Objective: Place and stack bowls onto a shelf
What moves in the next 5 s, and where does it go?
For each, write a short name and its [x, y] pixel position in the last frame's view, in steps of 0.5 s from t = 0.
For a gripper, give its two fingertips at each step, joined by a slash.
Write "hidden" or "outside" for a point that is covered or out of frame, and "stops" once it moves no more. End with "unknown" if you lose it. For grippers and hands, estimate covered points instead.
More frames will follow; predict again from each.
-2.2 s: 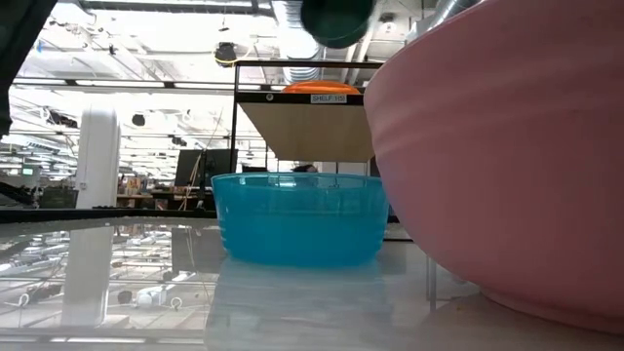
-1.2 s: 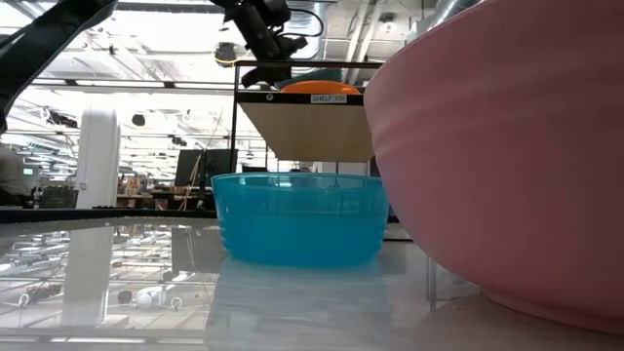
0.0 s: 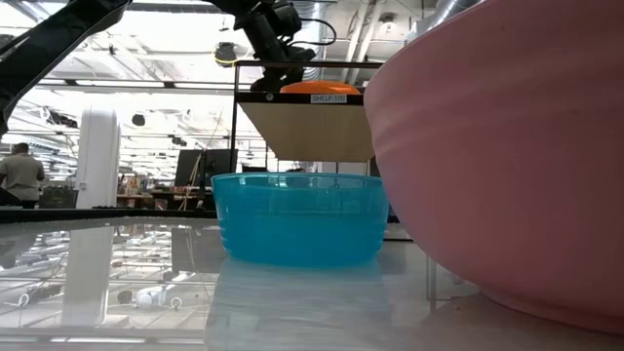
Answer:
left gripper: [287, 103]/[296, 98] [295, 55]/[302, 44] [315, 30]/[313, 24] [305, 58]/[302, 53] [295, 83]/[293, 79] [285, 73]/[283, 68] [277, 37]/[274, 34] [273, 38]/[271, 35] [273, 32]/[271, 29] [275, 22]/[272, 20] [277, 12]/[274, 10]

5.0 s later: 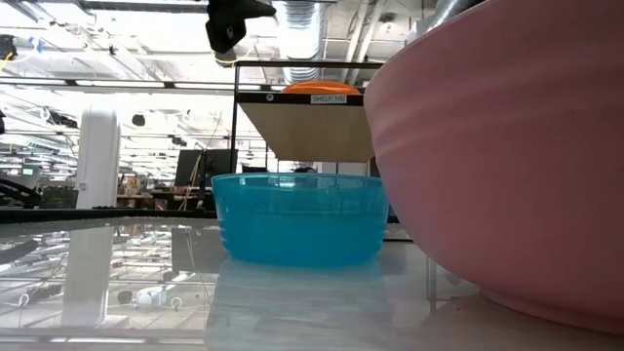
light pink bowl: [527, 154] [527, 154] [527, 154] [527, 154] [542, 157] hidden hidden hidden [320, 2] [314, 4] [311, 4]
left gripper: [277, 12]/[274, 10] outside outside outside outside outside outside outside outside outside [288, 5]/[284, 0]

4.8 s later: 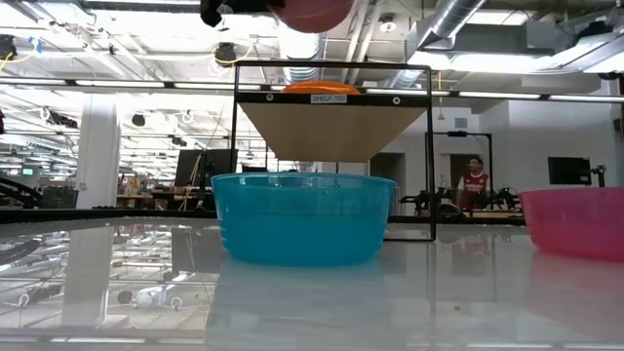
light pink bowl: [311, 5] [311, 3] [315, 1] [314, 0] [310, 1] [329, 13] [355, 32] [363, 36] [351, 31] [338, 26] [324, 41]
left gripper: [287, 5]/[282, 0] [290, 5]/[286, 0] [289, 1]/[286, 0] [294, 3]/[290, 0] [284, 12]/[291, 2] [307, 33]/[310, 12] [335, 50]/[338, 3] [342, 56]/[348, 3] [331, 47]/[336, 5] [320, 38]/[325, 7] [305, 51]/[309, 32]
right gripper: outside outside outside outside outside outside [351, 30]/[358, 32] [362, 38]/[369, 40] outside outside outside

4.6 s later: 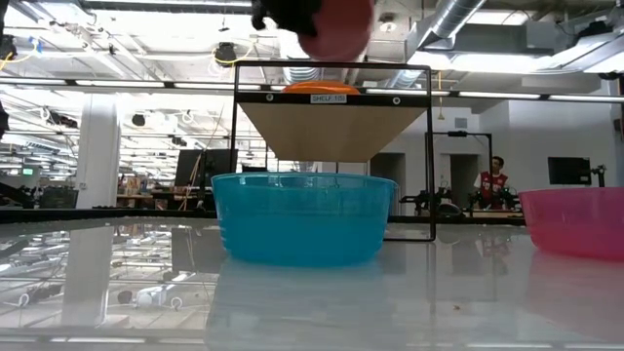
light pink bowl: [334, 24] [321, 47] [311, 66] [313, 74] [312, 76] [313, 85] [314, 90] stops
left gripper: [317, 35]/[322, 8] [301, 56]/[305, 41] [288, 75]/[292, 70] [288, 84]/[293, 79] [287, 87]/[292, 82] [288, 86]/[298, 81] outside outside outside outside outside
right gripper: outside outside outside outside outside outside outside outside [563, 106]/[556, 98] [602, 183]/[594, 176] [619, 222]/[611, 217]

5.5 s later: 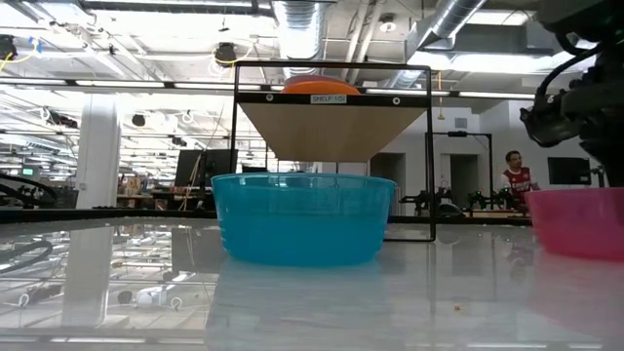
translucent magenta bowl: [593, 222] [564, 55] [481, 35] [398, 16] [335, 1] [345, 0] [345, 1] [342, 1] [343, 0] hidden [309, 12]
right gripper: [622, 220]/[617, 217] [579, 41]/[572, 39] outside outside outside outside outside outside outside outside outside

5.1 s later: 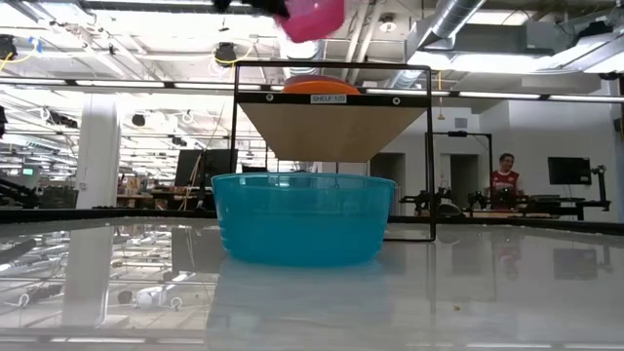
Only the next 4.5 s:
translucent magenta bowl: [309, 12] [315, 60] [321, 81] [320, 89] stops
left gripper: [287, 20]/[291, 16] [283, 65]/[287, 60] [288, 85]/[293, 81] [285, 90]/[298, 83] [284, 48]/[300, 33] outside outside outside outside outside

